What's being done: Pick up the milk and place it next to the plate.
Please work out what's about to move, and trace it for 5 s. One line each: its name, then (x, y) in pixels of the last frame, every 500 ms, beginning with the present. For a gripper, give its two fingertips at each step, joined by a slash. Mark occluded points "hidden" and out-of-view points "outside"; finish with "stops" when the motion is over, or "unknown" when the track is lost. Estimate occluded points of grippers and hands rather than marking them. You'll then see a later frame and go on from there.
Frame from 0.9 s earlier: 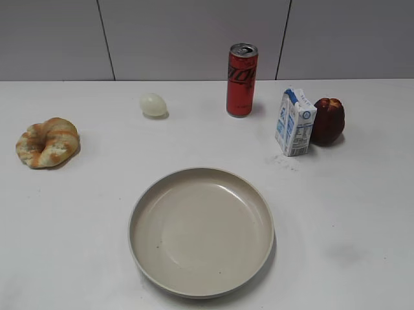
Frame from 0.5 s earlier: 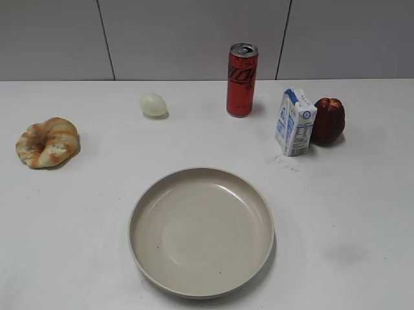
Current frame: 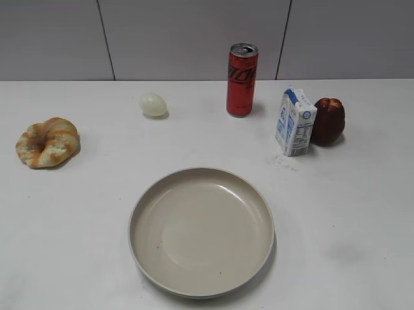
blue and white milk carton: (296, 122) (296, 122) (296, 122) (296, 122) (296, 122) (300, 116) (306, 112) (302, 149) (301, 170) (292, 187) (290, 187)
robot's right gripper: outside outside (320, 60)/(356, 52) (286, 94)/(316, 90) (282, 120)/(305, 116) (287, 117)/(301, 114) (306, 79)/(323, 77) (307, 136)/(327, 132) (286, 165)/(305, 163) (280, 185)/(298, 183) (271, 167)/(309, 162)

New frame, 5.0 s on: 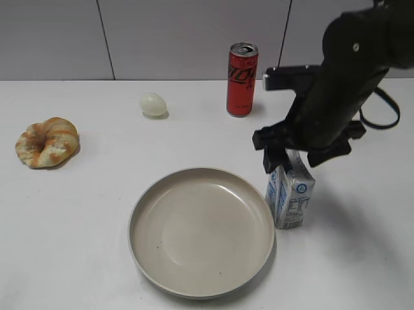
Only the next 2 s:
robot's right gripper: (271, 167)/(309, 162) (354, 72)/(404, 56) outside outside outside

